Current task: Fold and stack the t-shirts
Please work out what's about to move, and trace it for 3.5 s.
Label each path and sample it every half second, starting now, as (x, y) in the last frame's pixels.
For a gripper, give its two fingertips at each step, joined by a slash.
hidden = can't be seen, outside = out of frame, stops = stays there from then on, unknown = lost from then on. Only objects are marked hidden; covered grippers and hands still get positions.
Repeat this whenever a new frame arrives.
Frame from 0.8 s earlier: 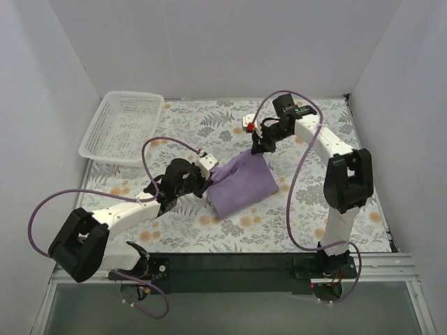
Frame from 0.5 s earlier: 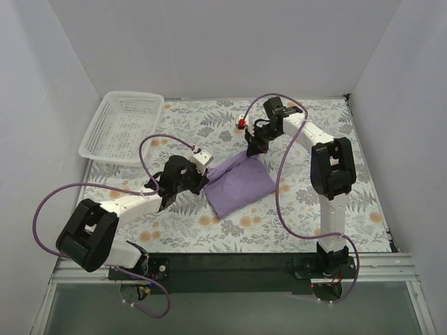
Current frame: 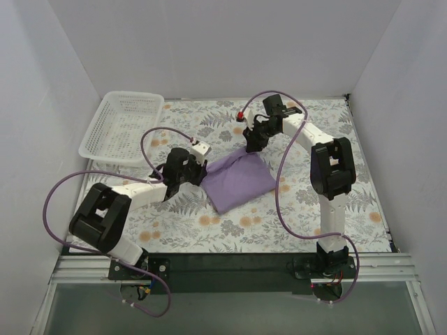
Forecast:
purple t-shirt: (237, 180) (236, 177) (236, 177) (237, 177) (277, 163) (317, 150) stops
robot's left gripper: (204, 171)/(206, 173) (186, 141)/(200, 142) (182, 180)/(195, 181) (179, 182)/(192, 184) (179, 182)/(192, 183) (175, 180)/(190, 182) (149, 172)/(172, 168) (147, 171)/(170, 167)
robot's right gripper: (247, 151)/(249, 146) (253, 151)/(266, 141) (255, 167)/(268, 163) (266, 165)/(266, 165) (340, 149)/(345, 149) (337, 149)/(353, 141) (327, 168)/(354, 162) (335, 167)/(361, 173)

